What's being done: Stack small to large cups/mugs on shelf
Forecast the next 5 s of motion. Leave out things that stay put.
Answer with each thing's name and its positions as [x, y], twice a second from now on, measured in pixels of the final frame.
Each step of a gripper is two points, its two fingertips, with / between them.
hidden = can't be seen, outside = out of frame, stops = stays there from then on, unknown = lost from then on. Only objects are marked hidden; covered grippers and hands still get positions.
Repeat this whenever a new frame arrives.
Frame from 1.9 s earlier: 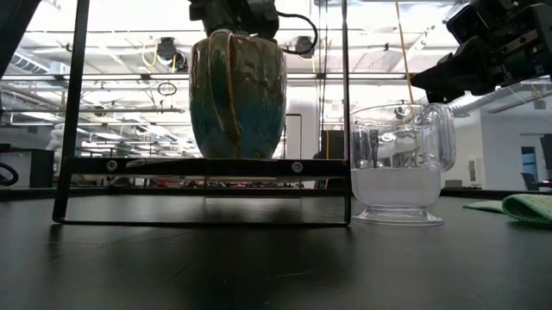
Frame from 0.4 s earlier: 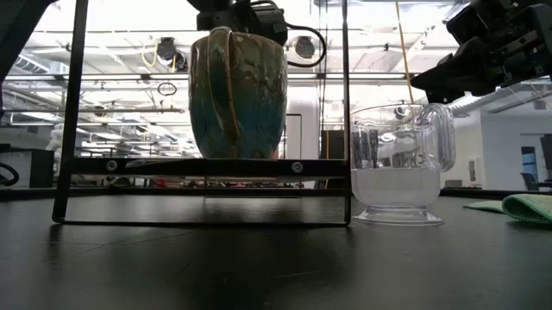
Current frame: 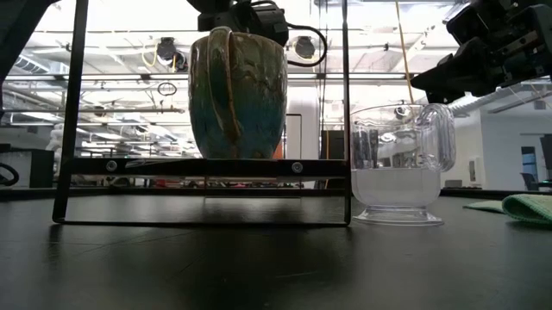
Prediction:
left gripper: [249, 123]/[241, 125] [254, 122]/[238, 126] [253, 110]/[235, 115] [253, 103]/[235, 109] [250, 57]/[233, 68] [211, 25]/[180, 34] [180, 19]/[141, 35] [165, 54]/[128, 79] [157, 80]/[124, 102] [155, 90]/[122, 111] [154, 90]/[122, 112]
right gripper: [411, 82]/[434, 105] [411, 82]/[434, 105] [411, 82]/[434, 105] [413, 90]/[442, 114] [415, 90]/[445, 115] [415, 91]/[446, 115] [422, 74]/[440, 107] [429, 44]/[429, 90] [411, 39]/[422, 77] [396, 48]/[401, 49] [389, 63]/[378, 36]

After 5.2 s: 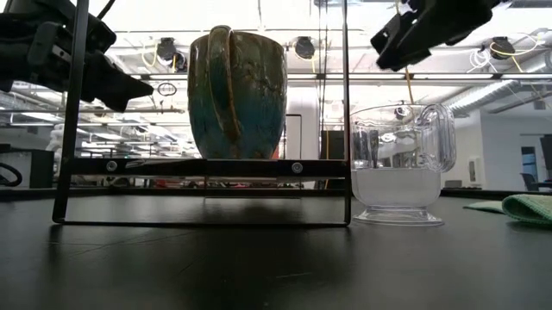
left gripper: [154, 90]/[122, 112] [154, 90]/[122, 113] [153, 89]/[121, 113] [154, 89]/[120, 117] [154, 86]/[119, 117] [154, 74]/[122, 112] [154, 62]/[124, 108] [153, 64]/[124, 107] [152, 70]/[124, 108] [151, 75]/[123, 108] [151, 77]/[124, 108]
right gripper: [380, 68]/[372, 41] [365, 77]/[360, 44] [363, 77]/[359, 44] [361, 73]/[359, 46] [361, 78]/[361, 51] [361, 96]/[358, 66] [360, 115]/[356, 81] [363, 120]/[355, 84] [367, 120]/[354, 85] [372, 121]/[353, 86] [372, 129]/[353, 93]

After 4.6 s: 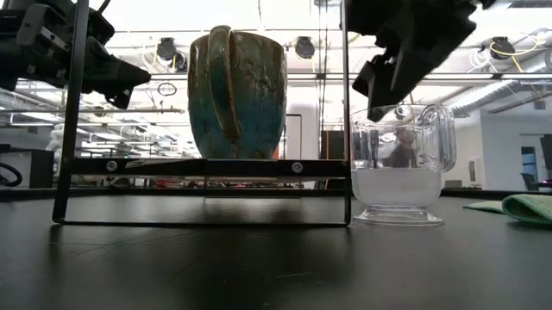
clear plastic footed mug: [400, 164] [401, 164] [401, 164] [406, 160] [409, 120] [399, 67] [358, 82] [339, 42] [343, 55] [333, 58] [306, 51]
right gripper: [373, 121]/[353, 86] [372, 131]/[353, 94] [372, 141]/[354, 103] [371, 148]/[354, 110] [376, 118]/[363, 91] [386, 71]/[378, 59] [351, 72]/[354, 66] [343, 36]/[347, 31] [349, 52]/[351, 44] [339, 57]/[339, 49] [306, 52]/[304, 46]

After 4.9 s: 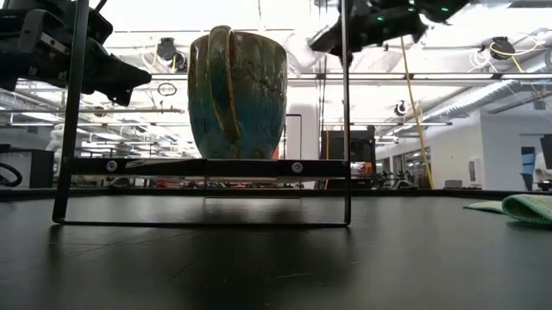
left gripper: [152, 78]/[125, 107] [152, 79]/[125, 107] [153, 80]/[125, 107] [153, 81]/[125, 107] [154, 83]/[125, 107] [152, 90]/[122, 111] stops
right gripper: [310, 48]/[309, 42] [288, 65]/[287, 59] [266, 83]/[266, 77] [258, 95]/[257, 89] [259, 103]/[257, 97] [260, 116]/[259, 110] [261, 121]/[260, 115] [262, 125]/[260, 119] [262, 129]/[260, 123] stops

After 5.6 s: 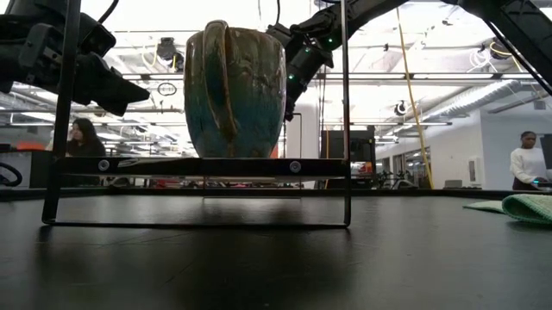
teal and brown ceramic mug: [235, 90] [235, 88] [235, 88] [234, 86] [232, 84] [230, 83] [220, 81] stops
black metal frame shelf: [202, 141] [201, 141] [201, 141] [198, 141] [193, 140] [190, 140] [174, 140] [168, 139] stops
left gripper: [150, 95]/[121, 116] [150, 95]/[121, 116] [148, 100]/[119, 118] [147, 101]/[119, 118] [146, 105]/[119, 120] [146, 105]/[118, 121] [149, 96]/[119, 118] [151, 92]/[121, 115] [154, 80]/[124, 105] [147, 46]/[117, 70] [130, 39]/[102, 72]
right gripper: [261, 130]/[259, 125] [258, 129]/[272, 131] [252, 123]/[273, 127] [246, 121]/[268, 126] [241, 121]/[266, 127] [240, 120]/[265, 126] [233, 112]/[262, 121] [230, 108]/[260, 119] [240, 78]/[269, 87] [324, 42]/[360, 50] [392, 53]/[429, 74]

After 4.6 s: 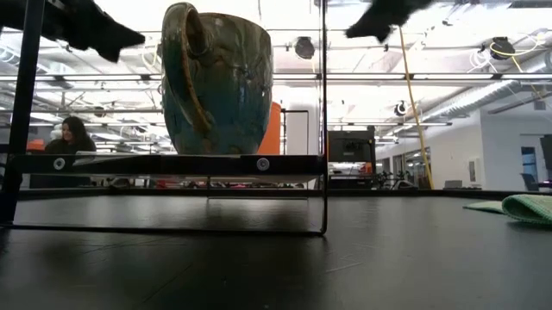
left gripper: [145, 39]/[115, 62] [127, 39]/[99, 74] [130, 75]/[101, 103] [129, 86]/[102, 113] stops
right gripper: [345, 34]/[382, 42] [404, 58]/[441, 82] [412, 89]/[450, 110] [415, 106]/[454, 127] [415, 102]/[453, 127] [414, 97]/[451, 124] stops

